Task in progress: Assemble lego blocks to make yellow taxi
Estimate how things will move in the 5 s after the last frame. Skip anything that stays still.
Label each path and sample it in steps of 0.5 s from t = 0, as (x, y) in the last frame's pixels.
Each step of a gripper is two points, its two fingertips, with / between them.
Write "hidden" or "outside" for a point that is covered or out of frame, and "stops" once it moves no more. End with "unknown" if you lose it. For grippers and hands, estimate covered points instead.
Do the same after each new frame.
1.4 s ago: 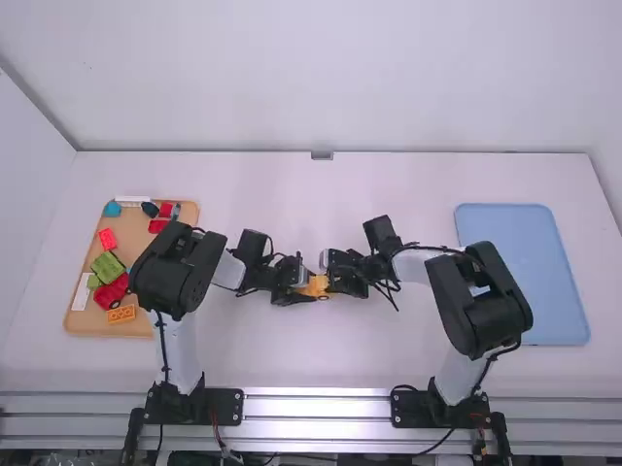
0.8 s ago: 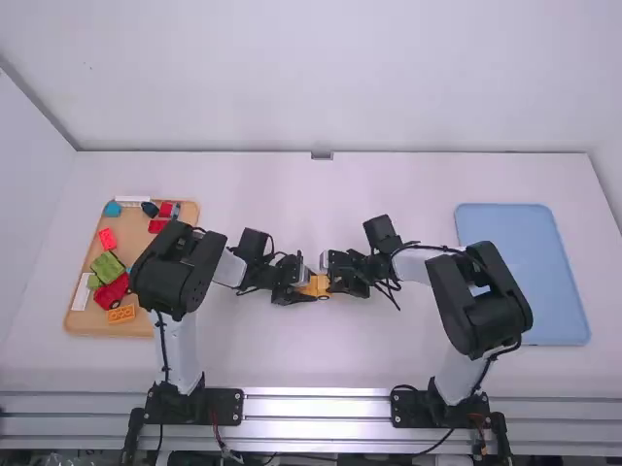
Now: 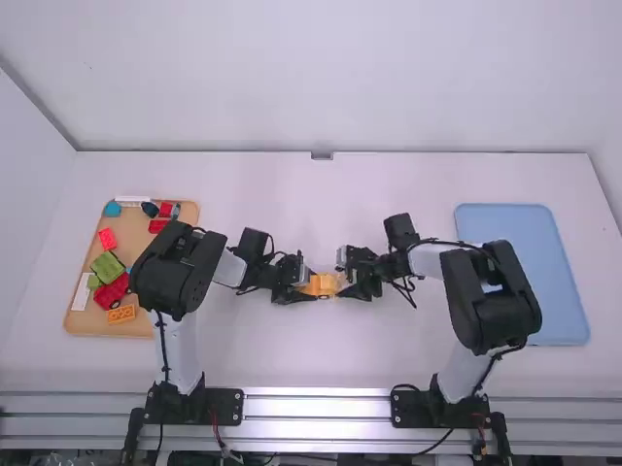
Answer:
robot's left gripper: (316, 277)/(315, 298) (316, 277)/(315, 298) (316, 277)/(315, 298) (316, 277)/(315, 298) (316, 277)/(315, 298) (316, 277)/(315, 298) (316, 274)/(315, 298) (312, 269)/(311, 304) (276, 240)/(284, 276) (163, 233)/(202, 231) (91, 292)/(124, 259)
robot's right gripper: (336, 294)/(335, 270) (335, 283)/(335, 280) (338, 278)/(338, 276) (319, 278)/(319, 278) (321, 281)/(321, 281) (320, 280)/(320, 280) (341, 273)/(343, 257) (338, 280)/(343, 247) (320, 281)/(321, 245) (303, 252)/(307, 214) (301, 237)/(309, 201)

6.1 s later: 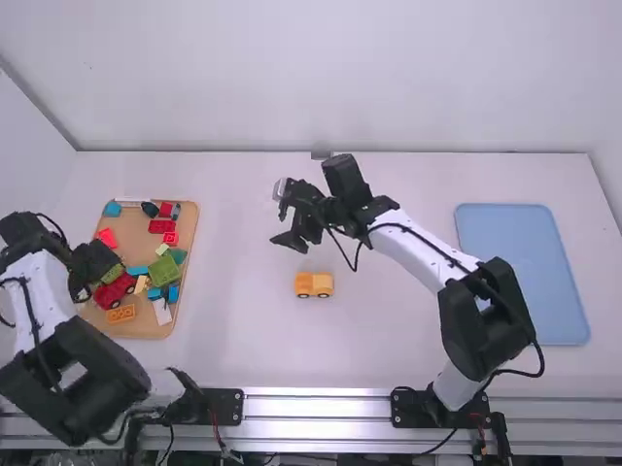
robot's left gripper: (77, 295)/(112, 262) (106, 283)/(134, 264) (121, 290)/(140, 282) (129, 292)/(147, 287) (139, 290)/(154, 289) (137, 294)/(153, 292) (140, 289)/(149, 288) (139, 287)/(146, 285) (160, 247)/(169, 247) (263, 213)/(269, 219) (300, 214)/(306, 220)
robot's right gripper: (272, 239)/(281, 201) (276, 234)/(287, 196) (276, 234)/(287, 196) (276, 232)/(286, 195) (276, 231)/(287, 193) (276, 231)/(287, 193) (276, 231)/(287, 193) (276, 231)/(288, 194) (286, 212)/(302, 182) (288, 222)/(292, 201) (308, 214)/(314, 199)

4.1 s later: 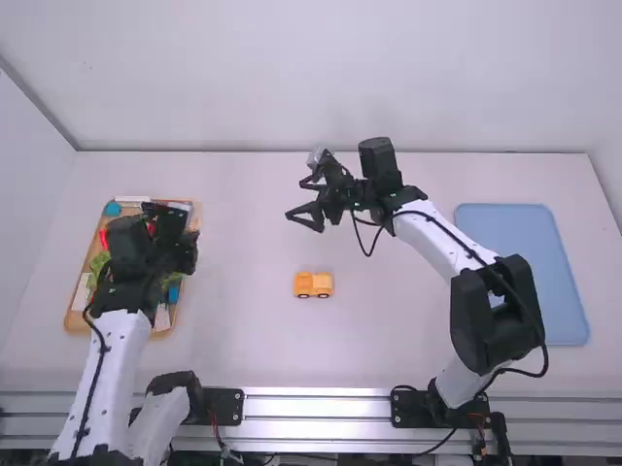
small yellow lego brick: hidden hidden hidden hidden hidden hidden hidden (320, 247) (319, 246) (319, 245) (325, 224)
robot's left gripper: (181, 235)/(190, 237) (277, 214)/(284, 219) (301, 214)/(307, 221) (314, 222)/(319, 229) (313, 226)/(317, 233) (312, 223)/(318, 233) (309, 226)/(328, 261) (320, 235)/(324, 274) (318, 241)/(322, 264) (319, 244)/(321, 256) (324, 219)/(327, 231)
robot's right gripper: (287, 214)/(300, 184) (290, 220)/(293, 201) (311, 216)/(318, 204) (316, 225)/(327, 213) (306, 232)/(315, 220) (307, 228)/(312, 222) (317, 228)/(322, 221) (321, 248)/(319, 236) (319, 249)/(316, 237) (317, 250)/(315, 238) (325, 237)/(321, 208)

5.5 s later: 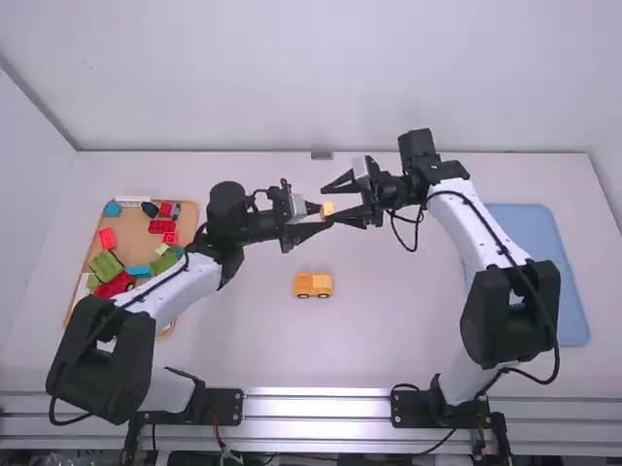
small yellow lego brick: (328, 211) (328, 205) hidden hidden hidden hidden hidden hidden hidden (274, 285) (275, 286)
robot's left gripper: (328, 209)/(331, 222) (327, 205)/(331, 217) (323, 191)/(336, 232) (278, 218)/(306, 240) (165, 220)/(213, 211) (128, 264)/(172, 240) (127, 271)/(171, 246) (128, 272)/(171, 246) (131, 273)/(173, 248) (131, 273)/(173, 247) (146, 268)/(188, 247)
robot's right gripper: (325, 217)/(322, 193) (321, 214)/(318, 198) (325, 210)/(323, 197) (326, 199)/(331, 190) (319, 212)/(326, 203) (277, 256)/(280, 246) (267, 284)/(268, 273) (264, 283)/(265, 273) (265, 289)/(266, 278) (269, 301)/(272, 266) (266, 251)/(274, 215)

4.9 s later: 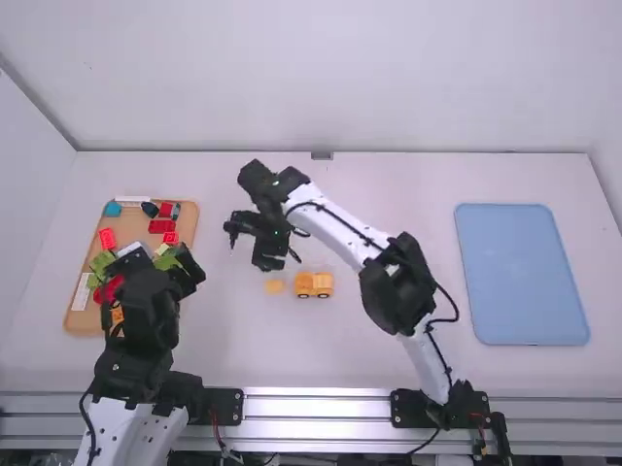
robot's left gripper: (142, 269)/(184, 247) (177, 254)/(221, 250) (237, 256)/(268, 279) (261, 270)/(275, 293) (272, 269)/(281, 286) (267, 277)/(276, 284) (267, 285)/(273, 279) (276, 288)/(276, 279) (272, 306)/(274, 270) (255, 270)/(275, 236) (263, 208)/(298, 227)
robot's right gripper: (265, 268)/(270, 232) (298, 239)/(318, 205) (344, 230)/(369, 197) (348, 235)/(372, 205) stops

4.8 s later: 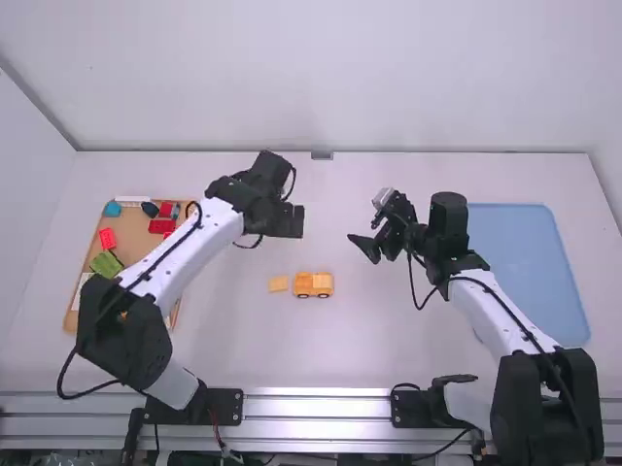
small yellow lego brick: (278, 284) (278, 284) (278, 284) (278, 284) (279, 285) (280, 284) (283, 280) (290, 280) (298, 280) (304, 281) (308, 281)
robot's left gripper: (256, 223)/(296, 225) (279, 222)/(298, 255) (267, 255)/(275, 289) (277, 269)/(279, 300) (279, 273)/(281, 295) (279, 281)/(281, 292) (279, 276)/(280, 288) (297, 276)/(297, 288) (299, 276)/(300, 287) (302, 279)/(302, 290) (307, 276)/(307, 288)
robot's right gripper: (348, 235)/(372, 202) (349, 235)/(372, 202) (347, 236)/(370, 201) (333, 247)/(351, 208) (334, 247)/(352, 208) (333, 247)/(351, 209) (343, 250)/(360, 212) (325, 288)/(331, 251) (317, 302)/(319, 264) (314, 302)/(317, 267) (314, 298)/(316, 269)

